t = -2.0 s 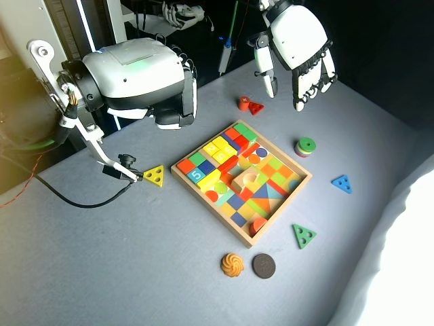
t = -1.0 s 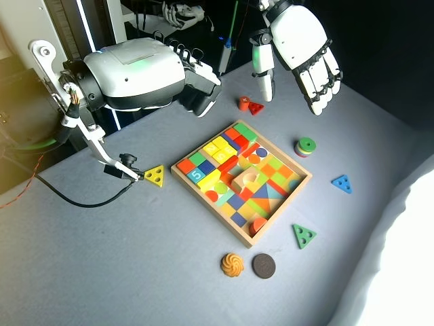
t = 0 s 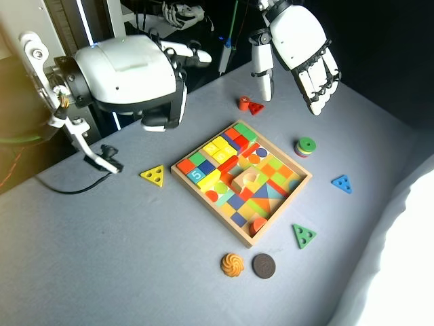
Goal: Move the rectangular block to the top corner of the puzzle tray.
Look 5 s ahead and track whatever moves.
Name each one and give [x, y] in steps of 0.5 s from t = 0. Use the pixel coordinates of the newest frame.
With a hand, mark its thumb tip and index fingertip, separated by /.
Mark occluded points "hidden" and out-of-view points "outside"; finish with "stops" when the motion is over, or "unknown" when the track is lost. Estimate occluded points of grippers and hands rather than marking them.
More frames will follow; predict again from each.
left robot hand: [156, 103]/[209, 60] [161, 170]/[210, 156] [188, 187]/[227, 177] [214, 181]/[241, 168] [228, 184]/[248, 174] [230, 185]/[247, 176] [228, 183]/[245, 175] [227, 184]/[243, 174] [226, 185]/[243, 175] stops

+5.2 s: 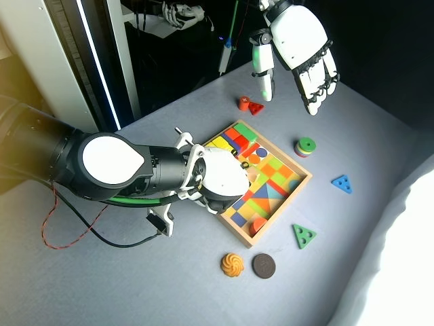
wooden rectangular block with arch cutout: [245, 179] [241, 181] [237, 183] [238, 190] [238, 198] [239, 206] [244, 211] [247, 214] [252, 218] [256, 219] [257, 220]
left robot hand: [224, 186]/[243, 175] [219, 188]/[240, 176] [215, 191]/[237, 177] [214, 200]/[236, 185] [214, 209]/[236, 193] [213, 218]/[236, 201] [220, 225]/[241, 206] [225, 231]/[245, 211] [230, 236]/[251, 216] [233, 239]/[254, 218] [236, 242]/[257, 220]

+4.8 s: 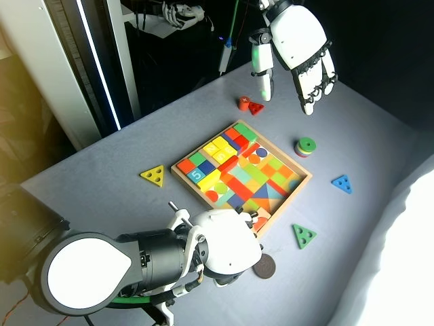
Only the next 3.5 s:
left robot hand: [235, 240]/[256, 219] [238, 243]/[258, 221] [245, 256]/[267, 241] [255, 249]/[277, 230] [232, 236]/[250, 218] [212, 225]/[231, 204] [189, 213]/[222, 195] [176, 197]/[221, 184]

